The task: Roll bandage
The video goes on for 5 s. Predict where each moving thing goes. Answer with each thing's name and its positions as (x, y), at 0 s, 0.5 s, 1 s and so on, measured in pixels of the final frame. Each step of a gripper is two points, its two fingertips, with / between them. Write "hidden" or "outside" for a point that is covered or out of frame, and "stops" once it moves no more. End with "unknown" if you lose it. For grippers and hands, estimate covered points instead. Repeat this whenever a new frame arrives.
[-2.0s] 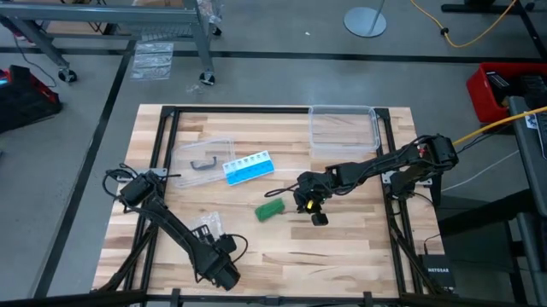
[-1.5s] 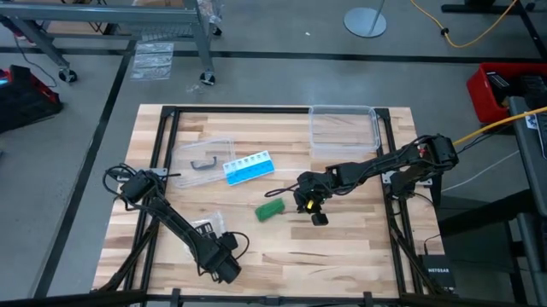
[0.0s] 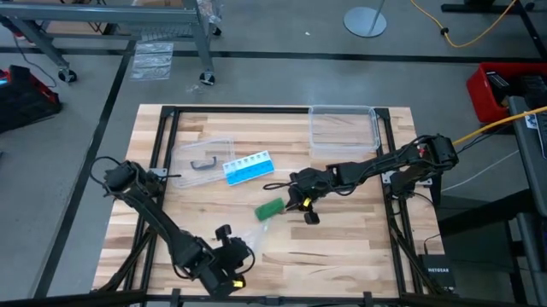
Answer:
clear plastic bag: (251, 241) (252, 244) (251, 250) (247, 256) (245, 259) (246, 259) (246, 259) (245, 261) (245, 262) (258, 239) (270, 207)
robot's left gripper: (251, 253)/(251, 253) (247, 259)/(247, 259) (244, 267)/(244, 267) (241, 275)/(241, 275) (238, 276)/(238, 276) (238, 276)/(238, 276) (239, 276)/(239, 276) (239, 276)/(239, 276) (239, 275)/(239, 275) (248, 260)/(248, 262) (255, 215)/(260, 222)
robot's right gripper: (287, 211)/(286, 208) (284, 219)/(283, 216) (277, 224)/(276, 221) (274, 220)/(272, 214) (279, 235)/(272, 223) (269, 234)/(264, 222) (268, 238)/(261, 225) (265, 249)/(257, 237) (261, 243)/(259, 241) (267, 226)/(267, 225) (280, 188)/(280, 188)

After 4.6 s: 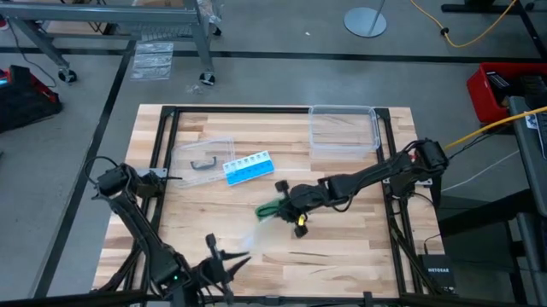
clear plastic bag: (261, 234) (272, 200) (283, 166) (295, 162) (307, 158) (297, 162) (286, 165) stops
robot's left gripper: (249, 253)/(250, 256) (258, 203)/(264, 210) (263, 166)/(266, 170) (253, 139)/(254, 141) (241, 133)/(242, 133) (277, 146)/(277, 149) (281, 154)/(281, 162) (280, 148)/(280, 156) (278, 153)/(278, 154) (277, 153)/(277, 154) (270, 155)/(270, 155)
robot's right gripper: (271, 215)/(271, 215) (279, 183)/(279, 183) (302, 155)/(302, 155) (315, 145)/(315, 145) (325, 143)/(325, 143) (307, 152)/(307, 152) (286, 152)/(286, 152) (285, 154)/(285, 154) (285, 154)/(285, 154) (288, 153)/(288, 153) (291, 152)/(291, 152)

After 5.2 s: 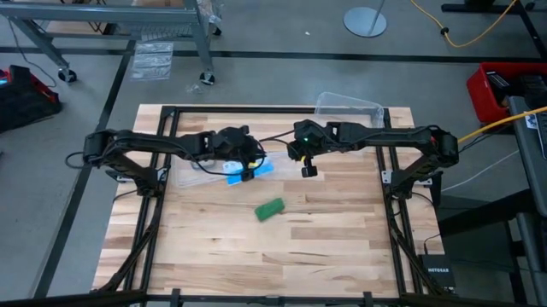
robot's left gripper: (265, 153)/(266, 154) (256, 156)/(257, 158) (257, 147)/(259, 152) (265, 140)/(267, 149) (265, 145)/(267, 154) (265, 149)/(267, 158) (268, 147)/(270, 156) (265, 150)/(267, 159) (266, 148)/(268, 157) (265, 147)/(267, 156) (259, 153)/(261, 162)

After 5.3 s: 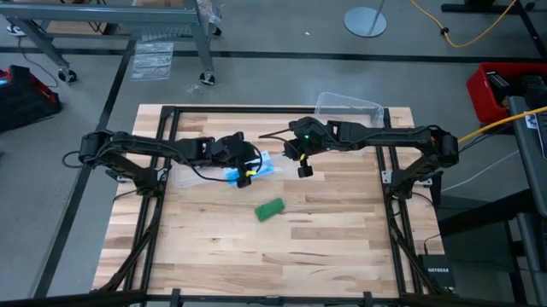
clear plastic bag: (279, 165) (275, 157) (271, 151) (269, 151) (269, 153) (269, 154) (270, 155) (270, 155) (268, 152) (267, 147) (268, 143)
robot's left gripper: (260, 158)/(261, 163) (259, 154)/(259, 154) (255, 135)/(255, 135) (264, 142)/(264, 142) (266, 143)/(266, 143) (268, 147)/(268, 147) (269, 145)/(269, 145) (269, 152)/(269, 152) (263, 146)/(263, 146) (253, 138)/(253, 138) (251, 140)/(251, 140)
robot's right gripper: (283, 154)/(283, 154) (280, 146)/(280, 145) (274, 128)/(274, 125) (270, 141)/(270, 139) (270, 143)/(270, 140) (274, 142)/(274, 139) (274, 155)/(275, 153) (270, 165)/(270, 163) (271, 160)/(271, 155) (274, 178)/(273, 165) (280, 195)/(276, 182)

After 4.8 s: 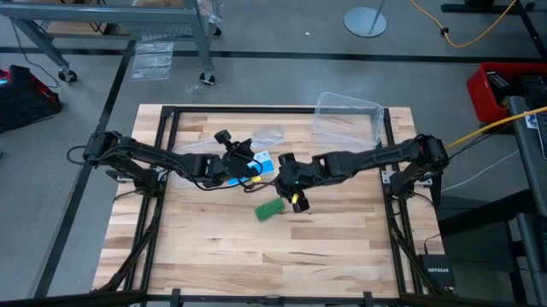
clear plastic bag: (268, 142) (268, 144) (264, 146) (262, 146) (259, 147) (256, 151) (254, 154) (254, 154) (254, 152) (249, 151) (240, 154)
green bandage roll: (269, 209) (269, 209) (269, 209) (269, 209) (270, 205) (272, 190) (268, 171) (260, 163) stops
robot's left gripper: (251, 138)/(251, 138) (252, 142)/(252, 142) (248, 144)/(248, 144) (246, 144)/(246, 144) (243, 145)/(243, 145) (236, 146)/(236, 146) (238, 155)/(238, 155) (241, 158)/(241, 158) (244, 159)/(244, 159) (245, 162)/(245, 162) (247, 165)/(247, 165)
robot's right gripper: (279, 192)/(276, 178) (284, 201)/(279, 189) (281, 208)/(277, 196) (281, 214)/(277, 202) (284, 208)/(281, 202) (290, 187)/(289, 184) (283, 165)/(283, 162) (274, 167)/(274, 164) stops

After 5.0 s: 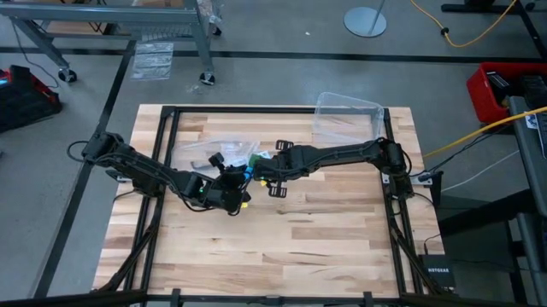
clear plastic bag: (240, 154) (244, 151) (244, 157) (244, 166) (245, 166) (245, 166) (248, 166) (253, 168) (267, 174) (271, 174) (273, 177)
green bandage roll: (260, 164) (257, 165) (256, 164) (249, 163) (245, 162) (245, 162) (247, 160) (253, 160) (269, 164) (273, 165) (274, 169)
robot's left gripper: (247, 165)/(247, 165) (252, 168)/(252, 168) (256, 177)/(256, 177) (261, 182)/(261, 182) (265, 181)/(265, 181) (266, 181)/(266, 181) (271, 179)/(271, 179) (272, 177)/(272, 177) (274, 174)/(274, 174) (272, 169)/(272, 169) (271, 175)/(271, 175)
robot's right gripper: (275, 169)/(276, 165) (271, 171)/(272, 168) (271, 173)/(272, 170) (260, 174)/(261, 171) (258, 178)/(260, 167) (259, 178)/(260, 163) (260, 178)/(261, 164) (265, 173)/(265, 158) (275, 159)/(275, 142) (300, 138)/(301, 120) (305, 130)/(308, 112)

